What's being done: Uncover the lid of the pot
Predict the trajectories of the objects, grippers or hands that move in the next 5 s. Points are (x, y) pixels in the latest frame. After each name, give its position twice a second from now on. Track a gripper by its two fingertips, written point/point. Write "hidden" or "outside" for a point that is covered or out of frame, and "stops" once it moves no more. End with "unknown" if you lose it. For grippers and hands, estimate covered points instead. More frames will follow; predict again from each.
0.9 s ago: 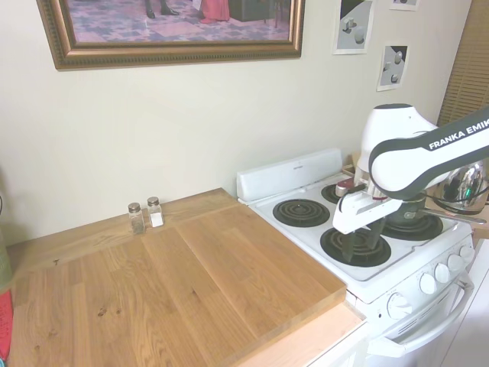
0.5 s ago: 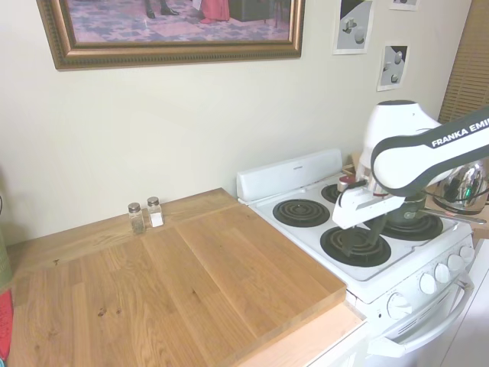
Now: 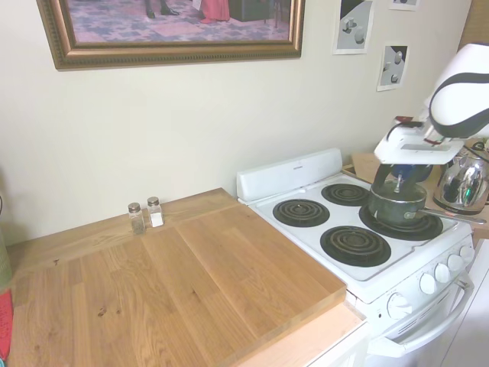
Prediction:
glass pot lid: (398, 190) (398, 190) (398, 190) (398, 189) (396, 189) (389, 191) (356, 201) (324, 210) (290, 229) (274, 248) (276, 254)
robot gripper: (376, 190)/(403, 193) (382, 180)/(407, 186) (387, 170)/(411, 179) (389, 171)/(403, 177) (394, 176)/(400, 178) (388, 179)/(394, 181) (355, 188)/(361, 189) (323, 198)/(328, 197) (288, 216)/(293, 214) (271, 234)/(276, 232) (275, 241)/(280, 238)

